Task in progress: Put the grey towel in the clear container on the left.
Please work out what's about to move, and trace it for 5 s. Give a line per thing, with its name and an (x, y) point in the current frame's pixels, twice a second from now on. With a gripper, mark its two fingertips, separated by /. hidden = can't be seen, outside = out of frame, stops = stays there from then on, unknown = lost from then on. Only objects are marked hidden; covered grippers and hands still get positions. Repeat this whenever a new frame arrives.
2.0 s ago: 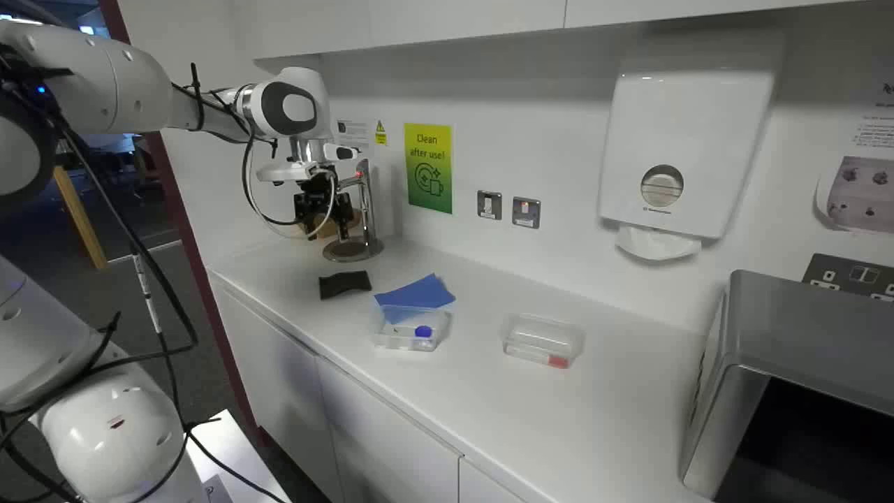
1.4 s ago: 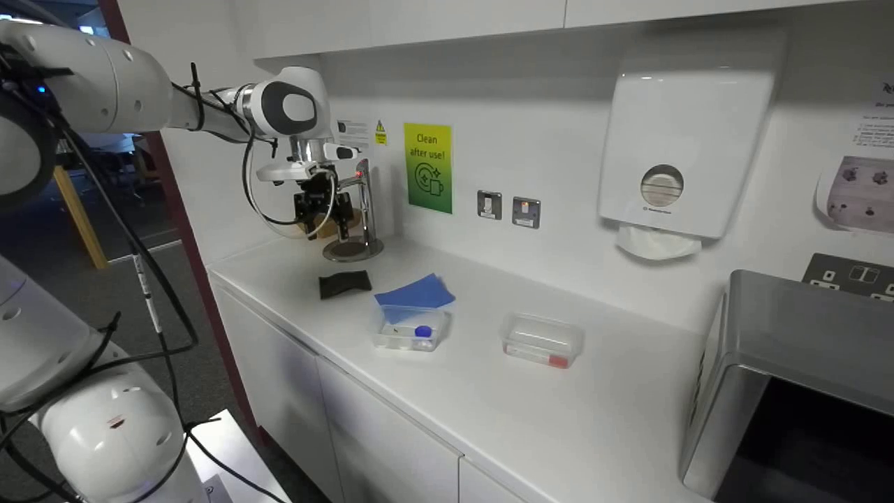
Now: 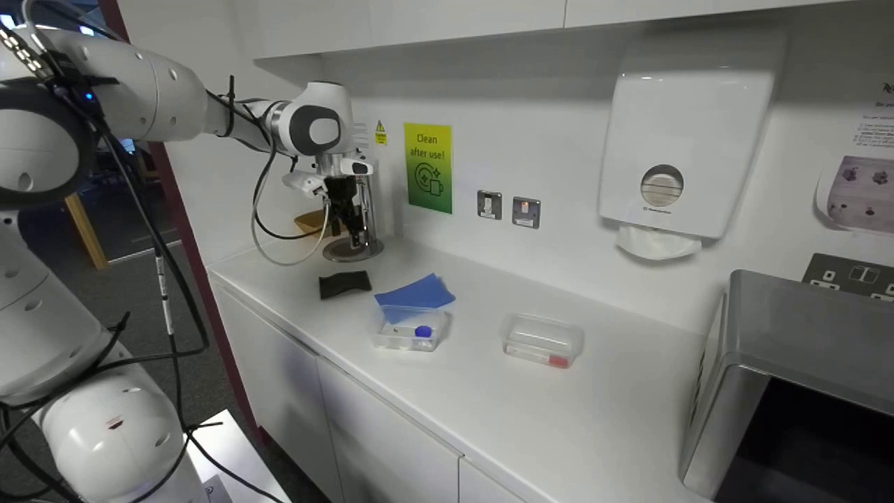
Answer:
gripper: (356, 248)/(338, 237) (358, 249)/(342, 233) (358, 249)/(341, 233) (358, 249)/(341, 233) (358, 249)/(341, 233) (358, 249)/(341, 233) (358, 249)/(341, 233) (359, 250)/(346, 233) (375, 267)/(372, 246) (368, 271)/(364, 249) (361, 273)/(355, 251)

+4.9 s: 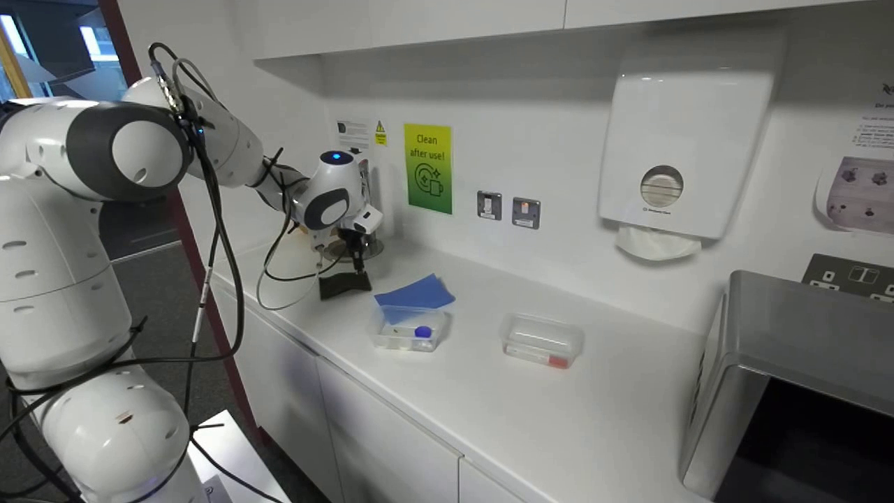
dark grey towel: (345, 284) (345, 284) (345, 284) (345, 283) (344, 283) (344, 282) (338, 280) (332, 278) stops
gripper: (361, 272)/(355, 250) (361, 273)/(355, 251) (358, 283)/(353, 262) (357, 291)/(352, 270) (359, 298)/(354, 277) (363, 289)/(358, 267) (349, 285)/(345, 261) (349, 282)/(346, 263) (353, 275)/(352, 271) (353, 268)/(353, 268) (349, 276)/(347, 267)

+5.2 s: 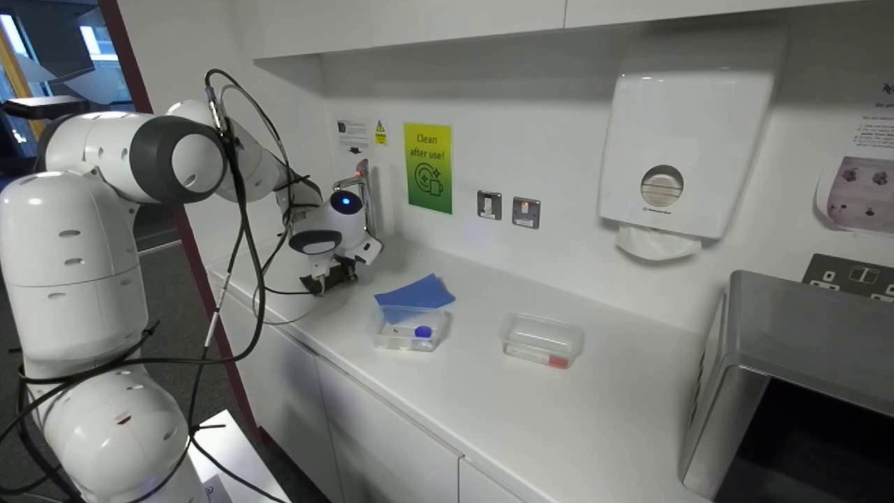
dark grey towel: (327, 278) (327, 278) (327, 278) (327, 278) (327, 278) (327, 278) (327, 278) (326, 277) (323, 274) (323, 273) (341, 259)
gripper: (349, 281)/(345, 267) (353, 286)/(344, 261) (338, 282)/(329, 258) (336, 286)/(325, 262) (339, 287)/(329, 264) (342, 287)/(330, 264) (342, 287)/(329, 265) (336, 283)/(323, 264) (331, 275)/(327, 269) (329, 271)/(329, 270) (339, 264)/(339, 264)

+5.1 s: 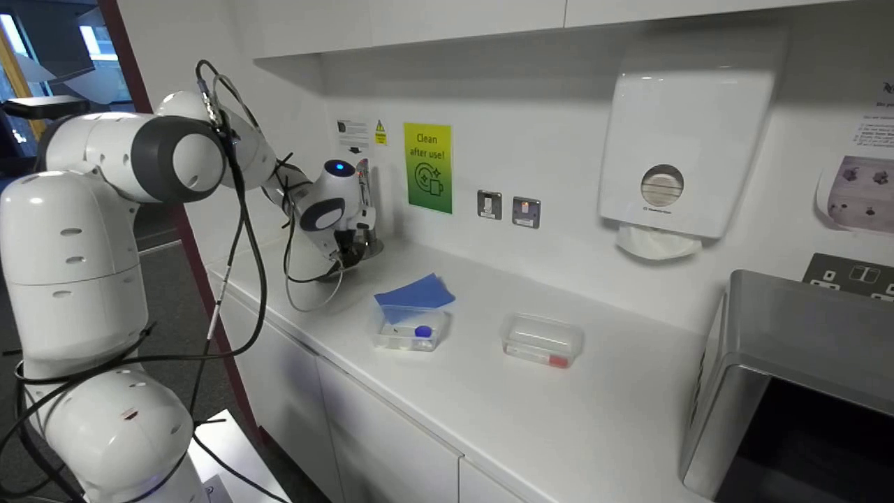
dark grey towel: (346, 256) (353, 255) (351, 261) (347, 265) (339, 271) (335, 275) (351, 282) (380, 292) (401, 298) stops
gripper: (344, 259)/(344, 259) (351, 243)/(351, 243) (348, 255)/(348, 255) (349, 252)/(349, 251) (339, 264)/(339, 263) (331, 260)/(331, 259) (354, 269)/(355, 268) (382, 280)/(382, 279) (406, 286)/(406, 286) stops

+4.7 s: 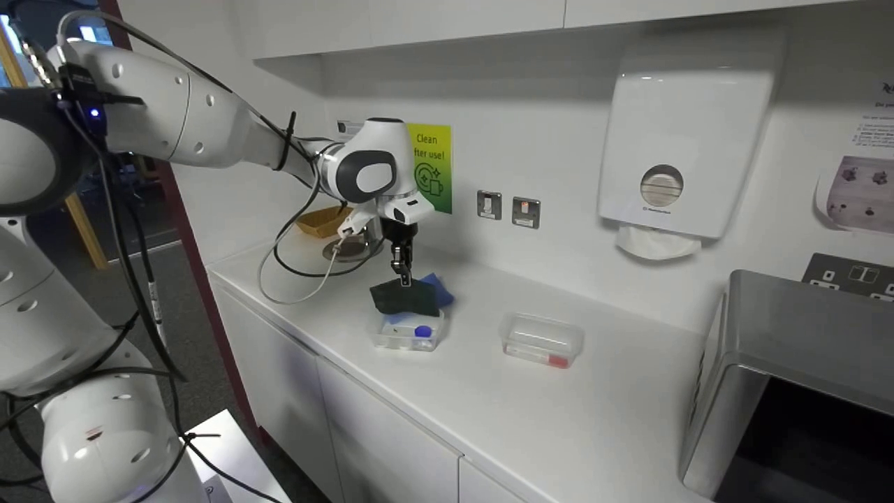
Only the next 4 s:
dark grey towel: (405, 298) (401, 300) (400, 302) (402, 310) (403, 313) (404, 315) (403, 322) (402, 330) (402, 330)
gripper: (408, 286)/(408, 285) (404, 286)/(404, 285) (402, 291)/(403, 291) (405, 296)/(405, 295) (408, 302)/(408, 302) (407, 306)/(409, 297) (402, 304)/(406, 285) (397, 290)/(399, 270) (371, 277)/(366, 261)

